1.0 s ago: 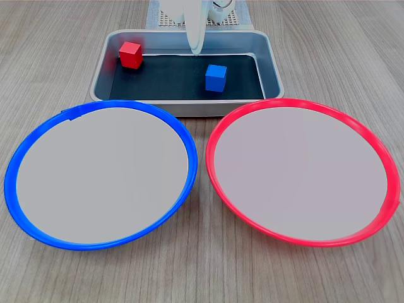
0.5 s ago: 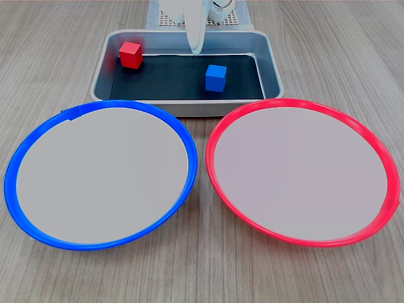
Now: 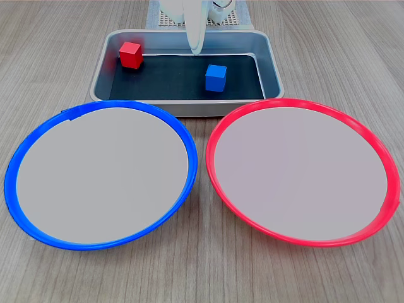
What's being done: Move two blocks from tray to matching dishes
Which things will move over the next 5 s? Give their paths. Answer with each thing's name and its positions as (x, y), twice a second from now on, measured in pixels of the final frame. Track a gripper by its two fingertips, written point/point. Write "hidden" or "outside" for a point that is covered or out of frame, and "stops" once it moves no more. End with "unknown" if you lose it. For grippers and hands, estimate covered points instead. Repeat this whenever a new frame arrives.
blue cube: (216, 78) (216, 78) (190, 73) (165, 67) (140, 76) (120, 141) (105, 193) stops
white robot gripper: (194, 49)/(196, 54) (227, 11)/(225, 38) (193, 28)/(197, 44) (158, 45)/(169, 50) (129, 53)/(144, 52) (119, 23)/(133, 37) (112, 0)/(124, 26) (114, 0)/(125, 33) (117, 8)/(127, 39) (121, 49)/(129, 41) (126, 56)/(133, 41)

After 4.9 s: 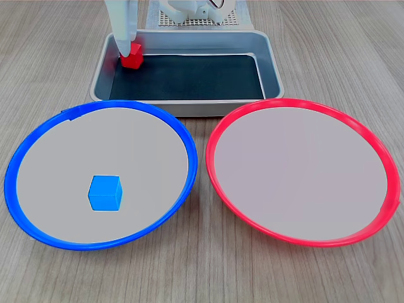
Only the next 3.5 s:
red cube: (131, 56) (132, 57) (162, 68) (280, 110) (283, 166) (285, 200) stops
white robot gripper: (126, 56)/(133, 41) (128, 58)/(134, 44) (162, 70)/(163, 59) (283, 87)/(269, 83) (255, 45)/(248, 45) (212, 24)/(211, 28) (206, 40)/(206, 44) (202, 49)/(203, 54)

